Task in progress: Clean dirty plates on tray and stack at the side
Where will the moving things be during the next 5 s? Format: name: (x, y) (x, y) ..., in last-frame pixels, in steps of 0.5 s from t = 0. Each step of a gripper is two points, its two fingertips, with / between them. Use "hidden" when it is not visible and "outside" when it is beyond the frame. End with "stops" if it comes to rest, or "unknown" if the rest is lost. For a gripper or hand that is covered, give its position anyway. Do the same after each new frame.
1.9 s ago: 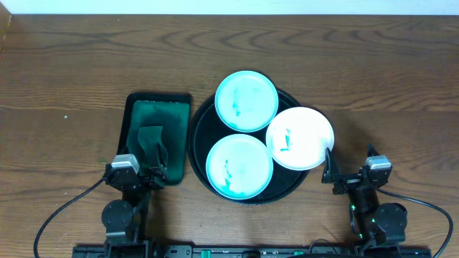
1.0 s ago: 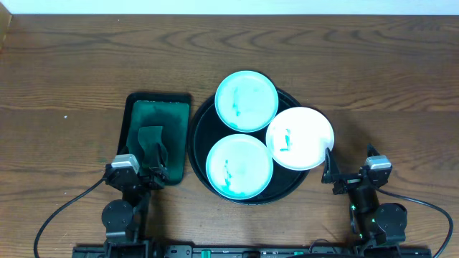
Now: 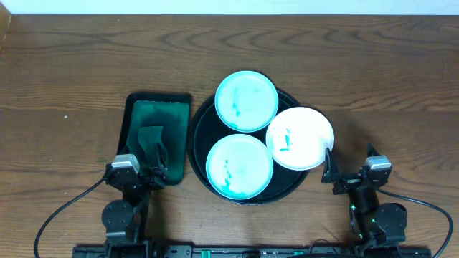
mint green plate: (239, 166) (239, 166) (239, 166) (239, 166) (239, 166) (240, 167) (242, 157) stops
mint green plate: (247, 101) (247, 101) (247, 101) (247, 101) (247, 101) (244, 101) (241, 94) stops
white plate: (300, 138) (300, 138) (300, 138) (300, 138) (300, 138) (300, 135) (301, 123) stops
green sponge: (153, 147) (153, 147) (153, 147) (153, 147) (153, 147) (153, 147) (153, 147) (153, 147) (154, 148) (148, 137) (144, 135)
robot's left gripper: (129, 146)/(158, 144) (121, 140)/(153, 138) (131, 119)/(161, 115) (136, 127)/(166, 123) (136, 127)/(166, 123) (136, 127)/(166, 123) (139, 128)/(165, 124) (135, 138)/(153, 130) (154, 142)/(156, 142) (148, 126)/(150, 125) (145, 123)/(146, 122)
robot's right gripper: (328, 149)/(366, 145) (328, 144)/(368, 135) (306, 104)/(340, 94) (261, 149)/(276, 143) (262, 176)/(277, 172) (270, 165)/(270, 165) (272, 147)/(272, 147) stops

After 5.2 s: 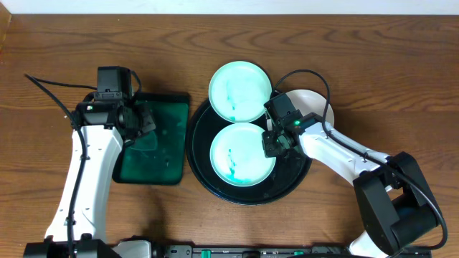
green sponge: (143, 134) (171, 141) (205, 150) (230, 155) (242, 154) (234, 161) (234, 159) (239, 154) (213, 150) (180, 147) (148, 144)
robot's left gripper: (139, 122)/(140, 122) (170, 132)/(171, 132) (236, 140)/(237, 139) (219, 147)/(220, 147) (248, 143)/(249, 142) (247, 163)/(248, 163) (213, 148)/(214, 148) (246, 144)/(248, 144) (258, 155)/(260, 155) (182, 121)/(183, 121) (139, 134)/(149, 129)

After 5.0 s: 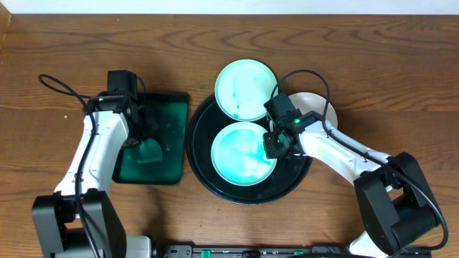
mint green plate: (244, 153) (230, 113) (190, 102) (148, 100) (149, 90) (150, 85) (152, 80) (149, 86) (184, 110) (243, 160) (248, 168)
robot's left gripper: (140, 133)/(148, 129) (121, 130)/(144, 118) (106, 135)/(134, 121) (104, 139)/(136, 123) stops
robot's right gripper: (275, 149)/(275, 149) (265, 106)/(265, 106) (192, 73)/(192, 73) (171, 82)/(171, 82) (173, 73)/(173, 73) (169, 71)/(169, 71) (170, 68)/(170, 68) (170, 73)/(170, 73) (212, 88)/(212, 88) (271, 137)/(271, 137) (268, 139)/(281, 135)

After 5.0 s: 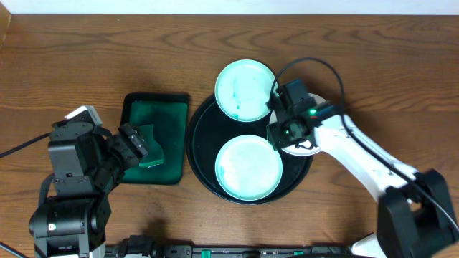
white plate: (303, 124) (303, 124) (303, 124) (302, 121) (294, 117) (257, 133) (256, 131) (255, 120) (257, 105) (277, 108) (296, 118)
robot's left gripper: (104, 139)/(136, 123) (104, 139)/(136, 123) (104, 139)/(136, 123) (104, 139)/(136, 123) (105, 141)/(136, 125) (114, 148)/(145, 134) (114, 145)/(143, 131) (138, 145)/(153, 139) (130, 139)/(152, 129) (119, 142)/(146, 129) (119, 142)/(146, 129)
robot's right gripper: (268, 139)/(281, 135) (303, 100)/(323, 99) (324, 115)/(343, 119) (329, 119)/(331, 120) (327, 110)/(327, 110) (289, 128)/(289, 128) (287, 123)/(287, 123) (285, 124)/(285, 124) (291, 89)/(291, 89) (306, 110)/(306, 110) (317, 120)/(327, 122)

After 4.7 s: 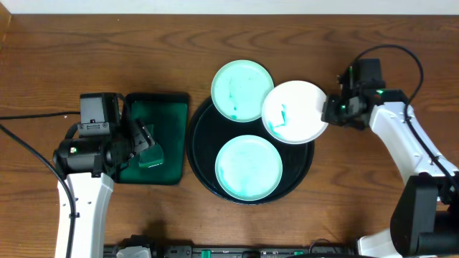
mint green plate: (248, 168) (248, 168) (248, 168) (276, 133) (305, 99) (328, 109) (351, 118) (370, 126) stops
white plate: (296, 112) (297, 124) (297, 124) (296, 123) (295, 121) (295, 121) (295, 121) (295, 123) (281, 136) (258, 155) (254, 163)
robot's left gripper: (119, 142)/(146, 129) (119, 142)/(146, 129) (119, 143)/(146, 130) (119, 143)/(146, 130) (119, 143)/(146, 130) (119, 144)/(146, 130) (119, 144)/(146, 130) (119, 144)/(146, 131) (119, 146)/(147, 133) (119, 142)/(146, 129) (134, 146)/(155, 137)
robot's right gripper: (327, 115)/(327, 115) (310, 119)/(323, 121) (276, 159)/(292, 155) (276, 166)/(276, 166) (341, 103)/(341, 103) (405, 137)/(405, 137) (375, 111)/(389, 121) (321, 123)/(330, 124) (324, 116)/(324, 116) (283, 156)/(284, 156) (290, 133)/(297, 132)

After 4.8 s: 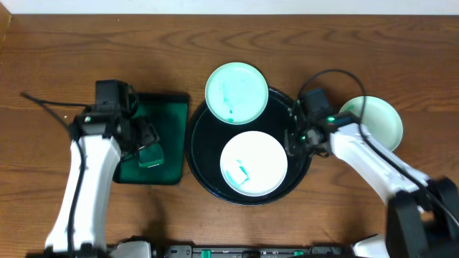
white plate: (254, 163) (254, 163) (254, 163) (254, 163) (255, 161) (256, 153) (262, 147) stops
green sponge: (149, 145) (149, 144) (149, 143) (146, 143) (157, 142) (191, 140) (238, 144) (252, 145) (256, 146) (260, 147) (255, 152)
robot's left gripper: (127, 143)/(152, 132) (146, 144)/(154, 140) (147, 138)/(148, 137) (140, 135)/(141, 135) (148, 133)/(150, 133) (188, 128)/(190, 128) (243, 134)/(245, 134) (257, 145)/(258, 145) (245, 139)/(246, 138) (268, 139)/(269, 139) (275, 159)/(277, 159)
robot's right gripper: (286, 146)/(294, 146) (292, 134)/(299, 133) (302, 135)/(307, 135) (276, 151)/(283, 149) (281, 147)/(281, 147) (282, 146)/(282, 146) (294, 138)/(294, 138) (291, 145)/(291, 145) stops

